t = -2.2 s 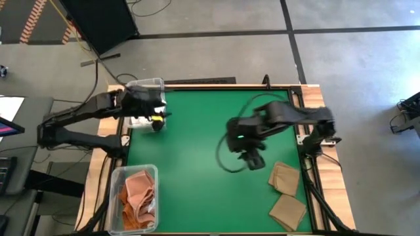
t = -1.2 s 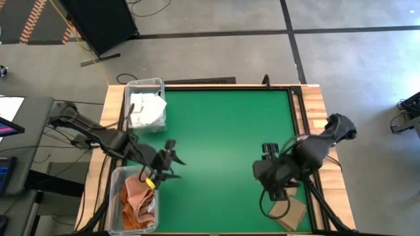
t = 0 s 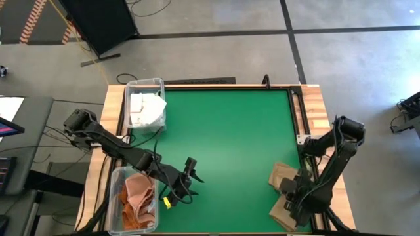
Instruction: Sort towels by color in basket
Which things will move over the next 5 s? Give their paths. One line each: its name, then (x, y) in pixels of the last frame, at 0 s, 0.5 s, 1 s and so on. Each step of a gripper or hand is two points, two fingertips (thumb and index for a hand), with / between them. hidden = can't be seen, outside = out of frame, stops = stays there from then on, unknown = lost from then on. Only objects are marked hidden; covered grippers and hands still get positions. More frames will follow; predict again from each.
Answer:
tan folded towel: (284, 178) (277, 176) (269, 174) (246, 167) (223, 150) (199, 131) (173, 115) (153, 106) (146, 104) (148, 103) (146, 110)
robot's left gripper: (204, 183)/(199, 194) (204, 183)/(199, 194) (203, 183)/(198, 193) (199, 170)/(196, 180) (184, 156)/(183, 168) (171, 149)/(171, 160) (159, 141)/(161, 151) (150, 136)/(152, 146) stops
robot's right gripper: (288, 192)/(293, 183) (283, 191)/(287, 182) (274, 181)/(274, 179) (250, 173)/(250, 172) (224, 154)/(225, 152) (208, 138)/(208, 136) (181, 119)/(181, 118) (161, 109)/(161, 108) (154, 108)/(154, 106) (156, 108)/(157, 101) (158, 113)/(158, 103)

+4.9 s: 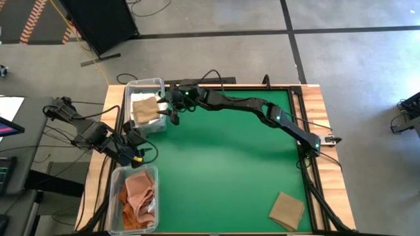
tan folded towel: (287, 212) (287, 212) (287, 212) (287, 212) (287, 212) (287, 212) (285, 211) (257, 196) (224, 171) (196, 139) (184, 123)
robot's left gripper: (149, 139)/(152, 149) (155, 142)/(157, 152) (163, 145)/(163, 156) (174, 154)/(174, 165) (187, 162)/(185, 173) (191, 165)/(189, 176) (191, 168)/(189, 179) (190, 170)/(188, 181) (188, 169)/(186, 180) (185, 170)/(182, 181) (176, 154)/(176, 165)
robot's right gripper: (157, 112)/(157, 101) (177, 128)/(176, 117) (225, 166)/(223, 154) (248, 200)/(246, 187) (272, 212)/(273, 199) (291, 226)/(297, 215) (285, 220)/(288, 212) (269, 210)/(269, 208) (229, 177)/(229, 175) (198, 140)/(198, 138) (183, 122)/(183, 120)

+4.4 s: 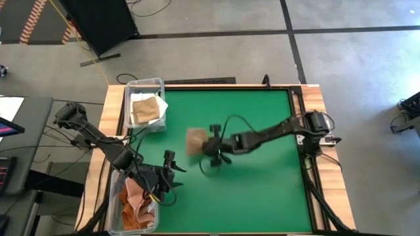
tan folded towel: (198, 142) (186, 126) (174, 109) (163, 98) (154, 95) (150, 95) (146, 99) stops
robot's left gripper: (186, 173)/(183, 184) (176, 154)/(177, 166) (173, 152)/(174, 163) (171, 151)/(172, 162) (163, 147)/(165, 157) (163, 147)/(165, 158) (163, 147)/(165, 158) (163, 147)/(165, 158) (163, 144)/(165, 154) (155, 131)/(158, 141) (155, 135)/(156, 145)
robot's right gripper: (203, 145)/(203, 144) (186, 125)/(186, 123) (179, 108)/(179, 106) (165, 100)/(165, 99) (156, 99)/(156, 98) (157, 99)/(157, 97) (158, 101)/(158, 97) (158, 104)/(159, 96) (163, 103)/(162, 93) (186, 104)/(185, 94) (216, 108)/(213, 97)

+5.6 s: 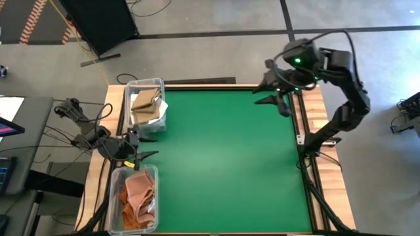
robot's left gripper: (158, 141)/(159, 151) (162, 143)/(163, 153) (164, 141)/(165, 151) stops
robot's right gripper: (252, 103)/(250, 93) (273, 107)/(272, 95) (280, 116)/(280, 105) (282, 124)/(282, 115) (280, 125)/(281, 117) (276, 123)/(278, 114) (276, 119)/(278, 111) (276, 119)/(278, 111) (276, 119)/(278, 111) (277, 119)/(279, 112) (278, 122)/(280, 114)

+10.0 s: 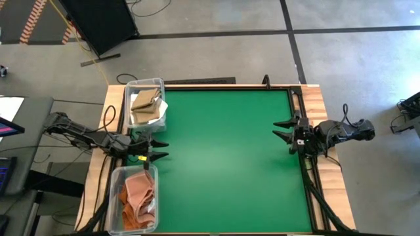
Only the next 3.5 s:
human hand: outside outside (1, 222)/(7, 216) (0, 220)/(5, 214) (0, 221)/(3, 216) (1, 219)/(7, 216) (4, 213)/(12, 216) (3, 213)/(12, 217)

